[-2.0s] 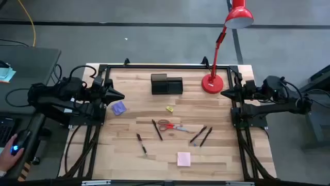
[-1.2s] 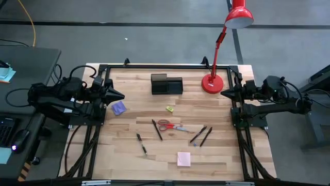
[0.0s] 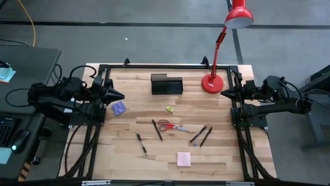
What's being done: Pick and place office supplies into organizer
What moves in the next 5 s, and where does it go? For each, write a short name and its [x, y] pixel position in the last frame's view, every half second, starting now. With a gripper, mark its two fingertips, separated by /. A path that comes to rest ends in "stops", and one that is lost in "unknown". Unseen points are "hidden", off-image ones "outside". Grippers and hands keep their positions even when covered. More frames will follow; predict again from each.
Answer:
robot's left gripper: [126, 96]/[126, 97] [126, 96]/[126, 97] [126, 96]/[126, 97] [126, 96]/[126, 97] [126, 96]/[126, 97] [126, 96]/[126, 97] [125, 88]/[125, 89] [143, 102]/[143, 102] [152, 114]/[153, 114] [158, 121]/[158, 122] [157, 131]/[157, 132]
robot's right gripper: [219, 94]/[219, 94] [219, 94]/[219, 94] [219, 94]/[219, 94] [219, 94]/[219, 94] [214, 97]/[214, 97] [204, 115]/[204, 115] [202, 116]/[202, 116] [202, 115]/[202, 115] [201, 114]/[201, 114] [204, 131]/[203, 130] [199, 139]/[196, 134]

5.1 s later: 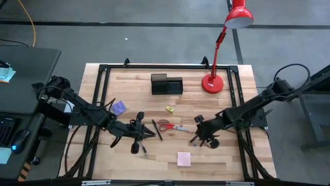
robot's right gripper: [198, 140]/[195, 135] [199, 137]/[196, 133] [201, 135]/[198, 131] [202, 132]/[200, 128] [204, 133]/[202, 130] [202, 132]/[202, 131] [202, 125]/[202, 125] [203, 133]/[203, 133] [202, 133]/[200, 130] stops

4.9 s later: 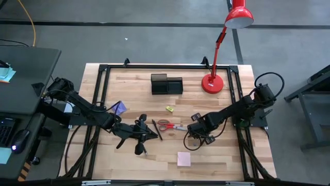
dark purple pen: [196, 133] [196, 133] [196, 131] [194, 130] [190, 132] [187, 133] [184, 136] [183, 138] [180, 137] [177, 137] [175, 138]
robot's left gripper: [158, 136]/[158, 137] [158, 136]/[158, 137] [158, 136]/[158, 136] [160, 130]/[160, 131] [166, 137]/[166, 138] [165, 139]/[165, 147] [172, 141]/[172, 147] [174, 134]/[175, 138] stops
robot's right gripper: [200, 133]/[198, 130] [199, 131]/[199, 131] [200, 128]/[200, 128] [197, 129]/[197, 128] [193, 129]/[193, 129] [191, 131]/[190, 131] [188, 132]/[188, 132] [185, 134]/[185, 133] [183, 131]/[183, 130] [179, 132]/[179, 132] [177, 133]/[177, 133]

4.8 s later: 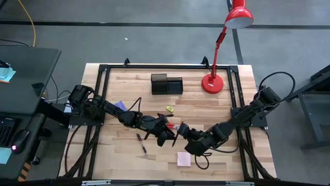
dark purple pen: [176, 138] [175, 137] [171, 127] [173, 127] [173, 128] [172, 128] [172, 128] [172, 128] [170, 129] [164, 130] [162, 133]
robot's left gripper: [175, 135]/[176, 138] [175, 136]/[175, 137] [174, 134]/[175, 138] [170, 132]/[171, 137] [169, 133]/[170, 138] [169, 131]/[170, 137] [165, 129]/[166, 134] [158, 130]/[159, 136] [153, 129]/[153, 135] [153, 132]/[152, 138] [153, 132]/[152, 138]
robot's right gripper: [178, 133]/[178, 133] [177, 133]/[177, 133] [177, 132]/[177, 132] [183, 134]/[182, 132] [200, 137]/[198, 132] [191, 139]/[189, 135] [179, 134]/[178, 129] [174, 134]/[173, 129] [172, 137]/[171, 132] [170, 132]/[169, 128] [170, 133]/[169, 129]

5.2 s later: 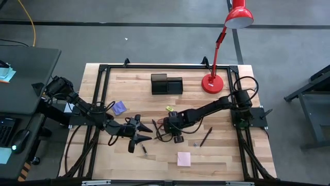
dark purple pen: [163, 135] [163, 134] [163, 133] [168, 133] [172, 134] [168, 133] [163, 132] [159, 129] [158, 126] stops
robot's left gripper: [153, 132]/[152, 138] [153, 132]/[152, 138] [153, 130]/[152, 136] [154, 127]/[155, 132] [155, 130]/[156, 133] [155, 132]/[155, 135] [154, 132]/[155, 136] [154, 133]/[154, 136] [154, 133]/[155, 137] [157, 137]/[157, 137] [157, 136]/[157, 136]
robot's right gripper: [171, 133]/[170, 128] [170, 131]/[170, 130] [172, 131]/[172, 131] [179, 126]/[179, 126] [181, 127]/[181, 127] [172, 128]/[172, 128] [169, 125]/[169, 125] [164, 122]/[164, 122] stops

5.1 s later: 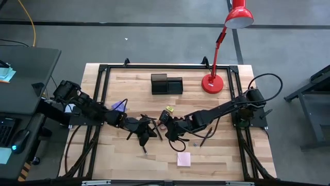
dark purple pen: [157, 126] [157, 124] [156, 120] [148, 116] [151, 117] [153, 117] stops
robot's left gripper: [157, 136]/[157, 136] [156, 135]/[156, 135] [155, 130]/[155, 130] [153, 121]/[153, 121] [152, 117]/[152, 117] [158, 121]/[158, 121] stops
robot's right gripper: [163, 122]/[162, 121] [165, 118]/[163, 117] [171, 117]/[169, 113] [167, 125]/[166, 121] [168, 116]/[166, 112] [166, 117]/[164, 113] [163, 117]/[160, 113] [160, 116]/[158, 112] [154, 121]/[152, 118] [155, 122]/[152, 119] [155, 118]/[155, 118]

